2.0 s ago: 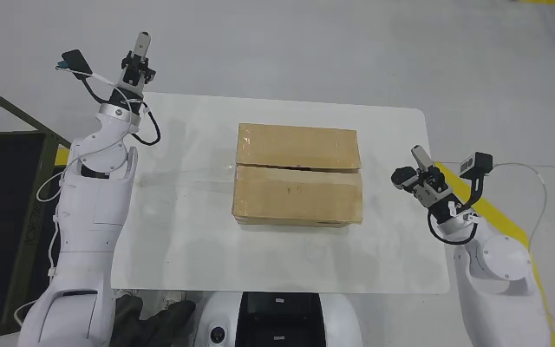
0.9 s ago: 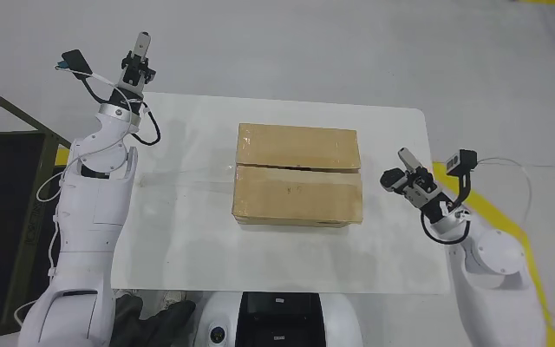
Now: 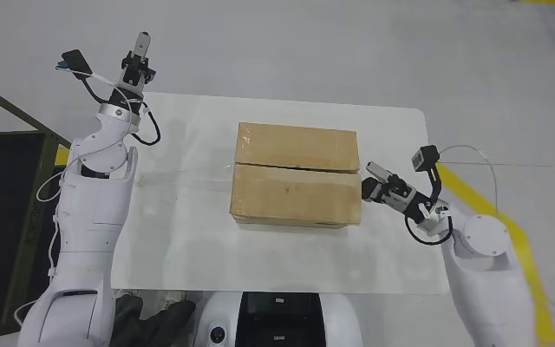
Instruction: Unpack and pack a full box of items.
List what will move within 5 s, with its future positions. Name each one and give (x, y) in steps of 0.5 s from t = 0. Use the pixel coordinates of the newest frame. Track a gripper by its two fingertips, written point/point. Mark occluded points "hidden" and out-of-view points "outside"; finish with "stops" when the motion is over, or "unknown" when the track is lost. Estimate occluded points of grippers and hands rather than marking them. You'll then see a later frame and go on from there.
brown cardboard box: (296, 175) (297, 175) (297, 176) (297, 190) (296, 192) (296, 195) (296, 197) (296, 188) (297, 190) (297, 196) (297, 198)
robot's right gripper: (369, 163)/(360, 185) (380, 173)/(362, 190) (394, 195)/(367, 202) (377, 222)/(357, 225) (351, 245)/(344, 246) (337, 234)/(342, 241) (334, 246)/(339, 252) (321, 238)/(335, 248) (323, 238)/(338, 245) (360, 217)/(352, 223) (422, 175)/(392, 189)

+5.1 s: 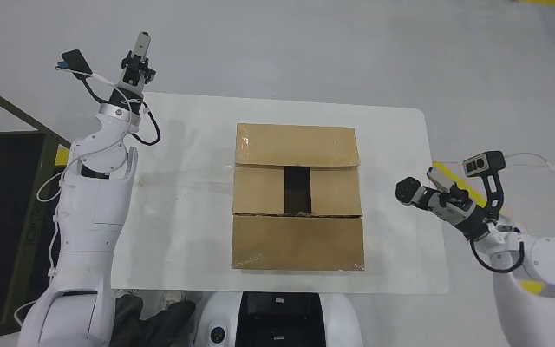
robot's left gripper: (145, 60)/(145, 34) (145, 60)/(145, 34) (145, 60)/(145, 34) (177, 72)/(175, 53) (221, 110)/(213, 98) (222, 113)/(215, 102) (241, 144)/(227, 132) (259, 190)/(245, 179) (249, 188)/(236, 169) (251, 170)/(238, 149) (253, 154)/(230, 134)

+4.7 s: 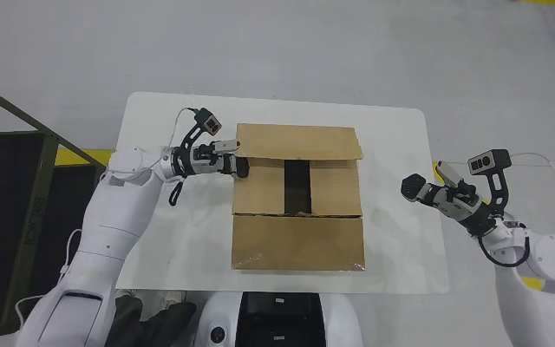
brown cardboard box: (297, 198) (297, 198) (297, 198) (297, 198) (297, 198) (297, 198) (297, 194) (297, 184) (297, 177) (297, 177) (297, 183)
robot's left gripper: (252, 166)/(235, 143) (255, 146)/(229, 125) (259, 121)/(233, 96) (263, 164)/(242, 143) (255, 185)/(247, 166) (253, 165)/(239, 141) (255, 138)/(232, 110) (260, 105)/(238, 72) (261, 84)/(245, 45) (262, 82)/(256, 42) (261, 93)/(263, 52)

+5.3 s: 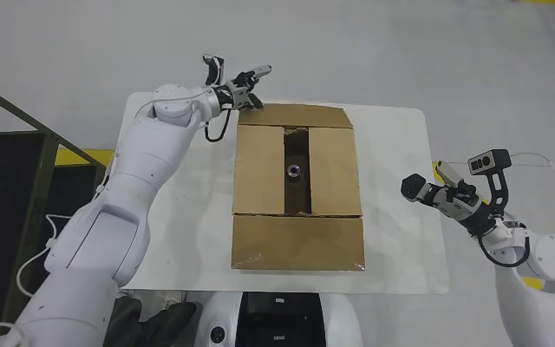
robot's left gripper: (259, 104)/(269, 65) (254, 91)/(263, 53) (238, 73)/(237, 41) (206, 105)/(195, 84) (161, 106)/(142, 88) (157, 109)/(138, 95) stops
robot's right gripper: (442, 163)/(403, 181) (442, 163)/(403, 181) (442, 163)/(403, 181) (442, 163)/(403, 181) (442, 163)/(403, 181) (442, 163)/(403, 181) (442, 163)/(403, 181) (407, 168)/(381, 186) (327, 175)/(328, 197) (285, 179)/(298, 199) (284, 178)/(297, 198)

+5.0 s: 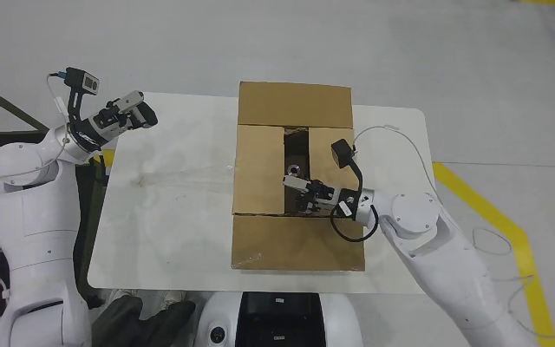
brown cardboard box: (297, 179) (297, 179) (297, 179) (297, 179) (288, 178) (281, 177) stops
robot's left gripper: (157, 109)/(138, 95) (157, 109)/(138, 95) (157, 109)/(138, 95) (157, 109)/(138, 95) (157, 109)/(138, 95) (157, 109)/(138, 95) (173, 116)/(156, 108) (194, 130)/(195, 115) (201, 135)/(212, 119) (205, 140)/(231, 131) (205, 134)/(228, 121)
robot's right gripper: (284, 178)/(297, 198) (275, 180)/(292, 197) (267, 182)/(276, 201) (266, 184)/(264, 198) (222, 187)/(228, 197) (178, 207)/(204, 208) (164, 225)/(198, 217) (164, 239)/(200, 225) (199, 232)/(228, 217) (240, 226)/(259, 213) (250, 226)/(266, 214)

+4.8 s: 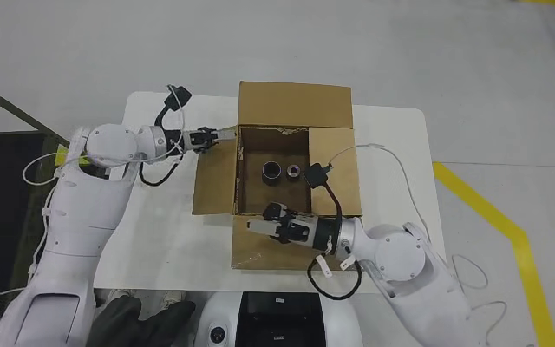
robot's left gripper: (208, 142)/(236, 134) (196, 125)/(210, 109) (204, 122)/(213, 102) (233, 134)/(249, 112) (233, 134)/(249, 112) (246, 132)/(268, 111) (279, 145)/(311, 125) (295, 153)/(329, 136) (302, 153)/(340, 139) (314, 155)/(349, 141) (321, 157)/(351, 138)
robot's right gripper: (249, 226)/(265, 214) (258, 221)/(271, 212) (305, 216)/(304, 211) (321, 228)/(315, 222) (318, 229)/(312, 224) (308, 238)/(307, 233) (313, 246)/(309, 239) (315, 249)/(310, 242) (314, 250)/(308, 244) (315, 247)/(309, 242) (322, 228)/(310, 234)

